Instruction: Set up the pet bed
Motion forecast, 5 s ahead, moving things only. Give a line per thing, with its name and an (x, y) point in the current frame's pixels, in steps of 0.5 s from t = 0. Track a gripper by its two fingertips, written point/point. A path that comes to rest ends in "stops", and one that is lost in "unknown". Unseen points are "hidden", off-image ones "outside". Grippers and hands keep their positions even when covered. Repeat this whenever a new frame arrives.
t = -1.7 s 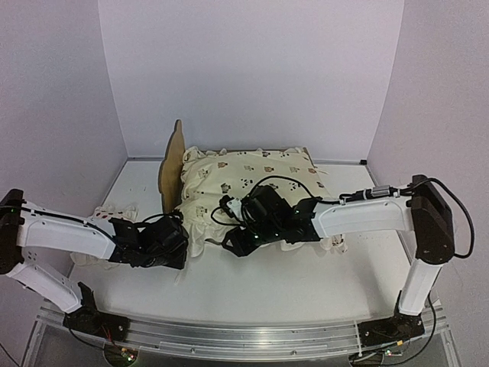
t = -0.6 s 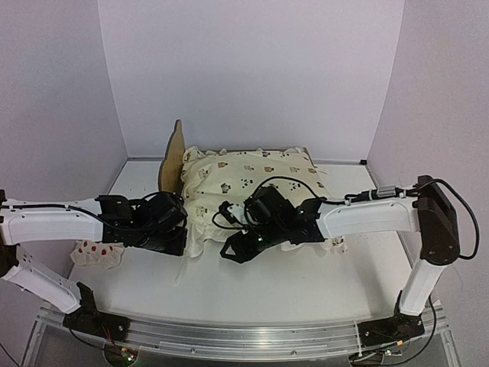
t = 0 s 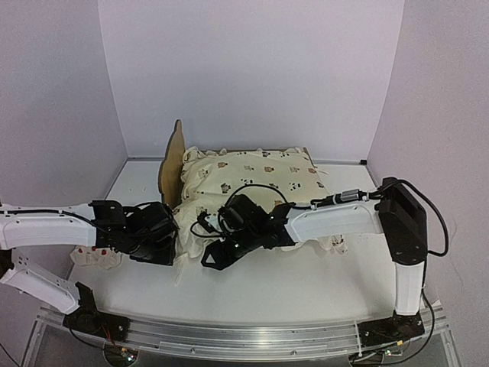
robot's left gripper: (156, 253)/(174, 255) (158, 267)/(173, 269) (159, 260)/(172, 260) (148, 263)/(160, 263) (146, 262)/(158, 262) (147, 262)/(159, 261) (152, 259)/(162, 259) (157, 249)/(165, 248) (165, 247)/(172, 247) (170, 242)/(175, 242) (169, 244)/(174, 244)
robot's right gripper: (204, 263)/(213, 257) (199, 273)/(208, 267) (183, 283)/(193, 275) (170, 282)/(183, 274) (175, 285)/(183, 280) (182, 281)/(182, 281) (196, 279)/(196, 279) (196, 265)/(196, 265) (189, 251)/(189, 251) (177, 246)/(177, 246) (184, 242)/(184, 242)

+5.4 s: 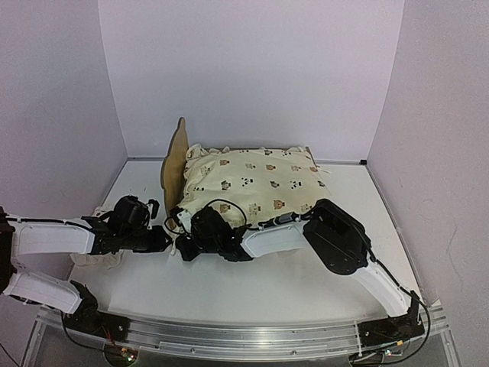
robot's left gripper: (165, 241)/(170, 240) (151, 241)/(157, 239) (152, 247)/(159, 243) (159, 248)/(165, 243) (161, 246)/(167, 241) (163, 243)/(168, 238) (167, 241)/(169, 238) (167, 236)/(167, 236) (165, 237)/(165, 237) (164, 239)/(165, 239) (154, 235)/(155, 235)
robot's right gripper: (175, 243)/(175, 243) (168, 245)/(168, 245) (171, 252)/(171, 252) (172, 255)/(172, 255) (171, 247)/(171, 247) (171, 247)/(171, 247) (171, 247)/(171, 247) (176, 251)/(181, 247) (196, 250)/(205, 242) (190, 244)/(199, 235) (191, 256)/(199, 245)

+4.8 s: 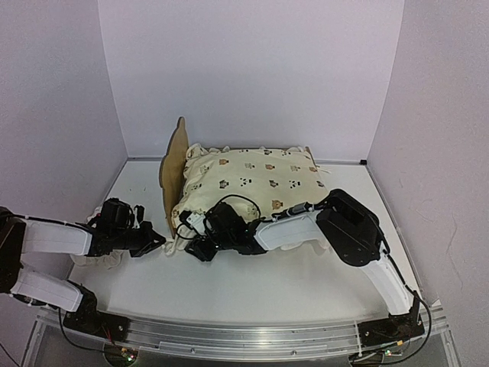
robot's left gripper: (163, 239)/(164, 239) (150, 237)/(150, 237) (148, 229)/(149, 229) stops
robot's right gripper: (187, 249)/(196, 238) (198, 261)/(205, 250) (171, 253)/(177, 243) (177, 254)/(180, 251) (181, 259)/(185, 251) (183, 245)/(189, 236) (188, 246)/(197, 232) (188, 246)/(197, 229) (174, 243)/(184, 223) (178, 237)/(186, 223) (180, 239)/(188, 226)

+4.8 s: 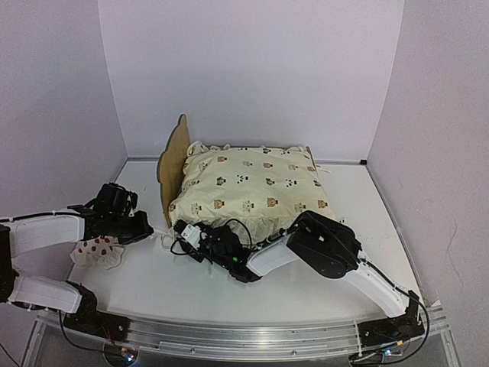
robot's left gripper: (151, 231)/(151, 230) (152, 228)/(153, 228) (152, 227)/(153, 227) (153, 228)/(153, 228) (153, 217)/(153, 217) (144, 195)/(144, 195) (133, 191)/(133, 191) (129, 199)/(129, 199) (119, 200)/(134, 194) (130, 188)/(146, 181) (137, 194)/(150, 189)
robot's right gripper: (180, 238)/(189, 225) (182, 239)/(189, 227) (186, 234)/(189, 229) (187, 231)/(187, 231) (204, 240)/(204, 240) (221, 246)/(221, 246) (234, 249)/(234, 249) (242, 253)/(242, 253) (247, 275)/(256, 262) (269, 222)/(289, 213) (318, 187)/(330, 194)

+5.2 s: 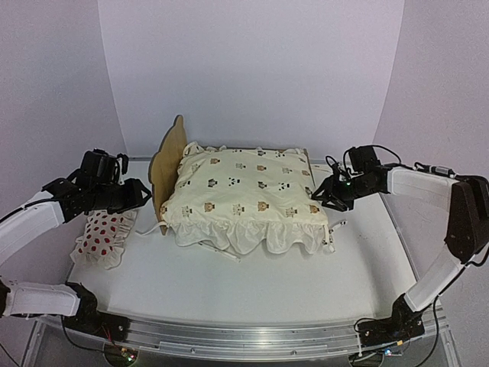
cream bear-print ruffled cushion: (245, 199) (231, 200) (221, 205) (221, 205) (221, 206) (221, 205) (221, 205) (221, 205) (218, 201) (214, 196) (211, 190)
wooden pet bed frame: (233, 191) (222, 190) (210, 193) stops
robot's left gripper: (137, 199)/(150, 194) (157, 203)/(170, 201) (207, 208)/(225, 213) (258, 215)/(278, 227) (270, 229)/(271, 229) (252, 194)/(253, 194) (256, 198)/(283, 217) (261, 221)/(275, 231) (256, 207)/(256, 207) (238, 176)/(238, 176) (232, 173)/(233, 173)
robot's right gripper: (313, 197)/(322, 204) (297, 206)/(305, 211) (283, 220)/(293, 224) (312, 210)/(331, 213) (319, 220)/(338, 222) (304, 238)/(315, 237) (303, 234)/(318, 232) (312, 229)/(328, 228) (303, 238)/(315, 237) (281, 211)/(289, 211) (263, 214)/(270, 213)

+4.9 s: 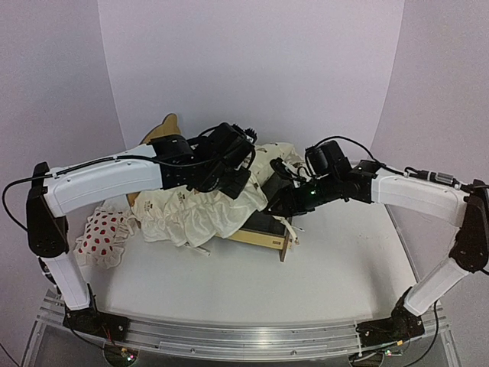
cream bear-print ruffled cushion: (212, 192) (207, 180) (206, 182) (207, 185) (208, 186) (208, 188) (205, 195) (203, 200) stops
robot's left gripper: (234, 174)/(234, 175) (222, 160)/(222, 160) (206, 156)/(206, 157) (207, 163)/(207, 163) (207, 166)/(208, 166) (208, 167)/(208, 167) (204, 180)/(205, 181) (209, 189)/(209, 189) (217, 188)/(217, 188) (220, 183)/(221, 183) (220, 183)/(220, 183)
robot's right gripper: (264, 212)/(271, 211) (256, 202)/(262, 201) (248, 203)/(256, 202) (235, 212)/(245, 210) (235, 210)/(243, 206) (243, 206)/(243, 206) (253, 192)/(253, 192) (259, 196)/(259, 196) (265, 195)/(265, 195) stops

